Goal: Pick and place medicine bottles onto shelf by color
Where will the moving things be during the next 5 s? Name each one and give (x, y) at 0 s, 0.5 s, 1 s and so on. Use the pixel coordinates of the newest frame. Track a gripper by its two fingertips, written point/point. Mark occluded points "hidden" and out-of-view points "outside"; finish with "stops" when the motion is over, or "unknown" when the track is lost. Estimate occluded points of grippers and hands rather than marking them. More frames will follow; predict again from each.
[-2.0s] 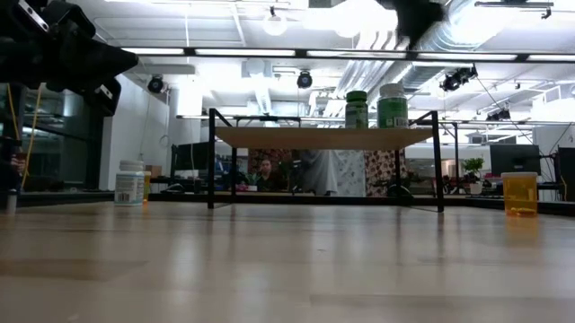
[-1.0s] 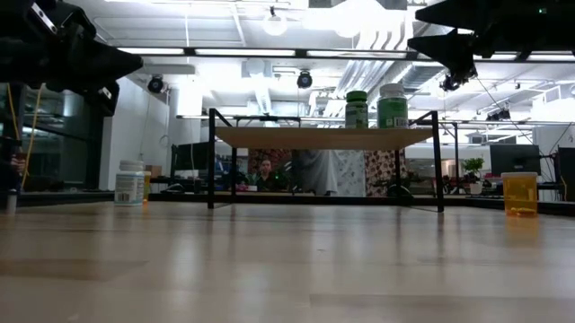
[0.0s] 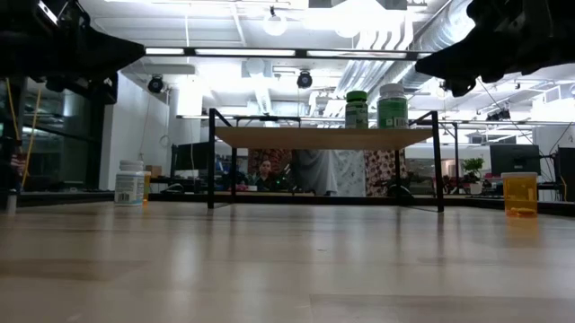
white medicine bottle: (129, 183) (129, 183) (129, 183) (129, 183) (129, 183) (129, 183) (132, 178) (138, 164) (145, 151) (187, 65) (235, 48)
robot's left gripper: (145, 50)/(145, 49) (154, 76)/(152, 68) (155, 110)/(163, 92) (128, 140)/(153, 134) (115, 168)/(145, 166) (121, 174)/(150, 174) (118, 188)/(148, 188) (128, 190)/(141, 190) (145, 162)/(157, 160) (185, 69)/(194, 67) (251, 54)/(252, 47)

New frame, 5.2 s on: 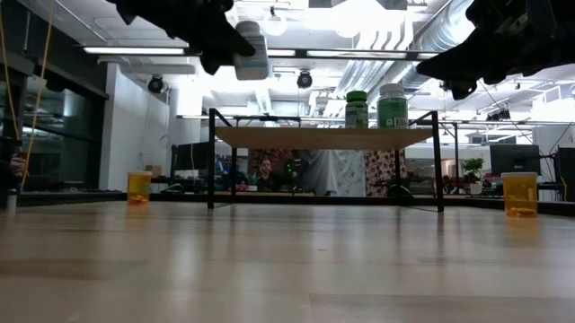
white medicine bottle: (250, 51) (252, 22) (220, 37) (222, 38) (256, 48) (256, 92) (251, 117) (244, 119) stops
robot's left gripper: (256, 62)/(255, 53) (262, 35)/(260, 25) (231, 51)/(227, 39) (231, 52)/(228, 40) (259, 62)/(268, 56) (258, 105)/(270, 103) (247, 122)/(260, 121) (241, 123)/(254, 123) (237, 124)/(249, 124) (237, 125)/(252, 124) (238, 125)/(254, 124)
robot's right gripper: (417, 70)/(417, 70) (418, 66)/(418, 66) (418, 58)/(418, 58) stops

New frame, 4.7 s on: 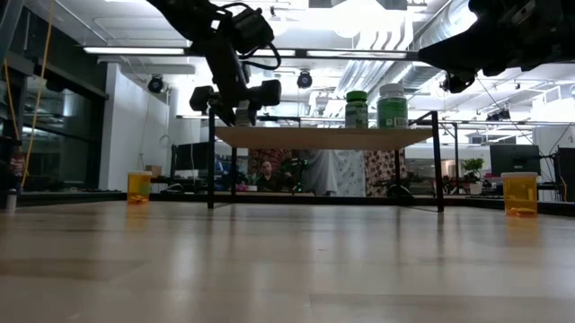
robot's left gripper: (238, 125)/(253, 124) (237, 125)/(255, 124) (235, 115)/(253, 114) (236, 100)/(254, 99) (243, 47)/(255, 39) outside (180, 7)/outside stops
robot's right gripper: (418, 56)/(418, 56) (418, 56)/(418, 56) (418, 56)/(418, 56) (418, 57)/(418, 57) (418, 57)/(418, 57) (417, 51)/(417, 51) (413, 46)/(413, 46) (413, 43)/(413, 43) (413, 40)/(411, 46) (426, 19)/(408, 52) (559, 59)/(548, 96)

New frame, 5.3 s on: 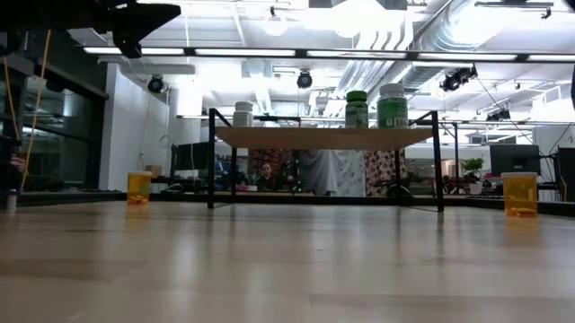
pink medicine bottle: hidden hidden hidden hidden hidden (491, 8) (427, 32) (389, 68) (397, 93) (406, 107) (406, 108)
robot's right gripper: outside outside outside outside outside outside outside/(422, 4) (388, 60)/(399, 65) (397, 90)/(411, 94) (401, 95)/(415, 97) (401, 95)/(415, 99)

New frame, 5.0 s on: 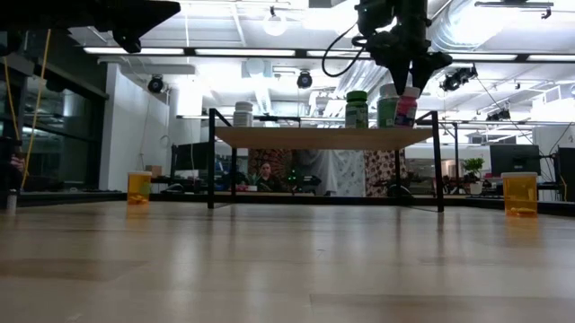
robot's left gripper: (180, 4)/outside (180, 4)/outside (180, 4)/outside (180, 4)/outside (180, 4)/outside (180, 6)/outside (181, 9)/outside (179, 1)/outside (180, 2)/outside (187, 18)/outside (188, 26)/outside
robot's right gripper: (401, 95)/(415, 99) (404, 98)/(418, 100) (403, 98)/(418, 100) (402, 84)/(419, 91) (424, 38)/(429, 57) (404, 18)/(393, 46) stops

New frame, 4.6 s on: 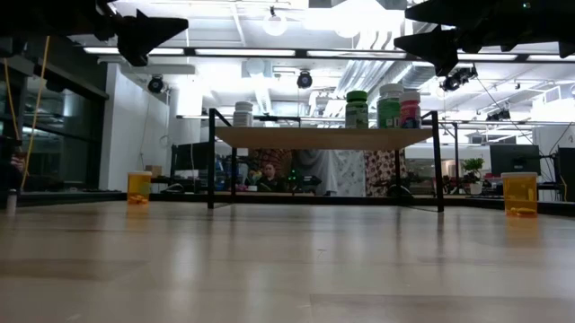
robot's left gripper: (188, 20)/outside (173, 37)/outside outside outside outside outside outside outside outside (47, 55)/outside (241, 39)/(236, 34)

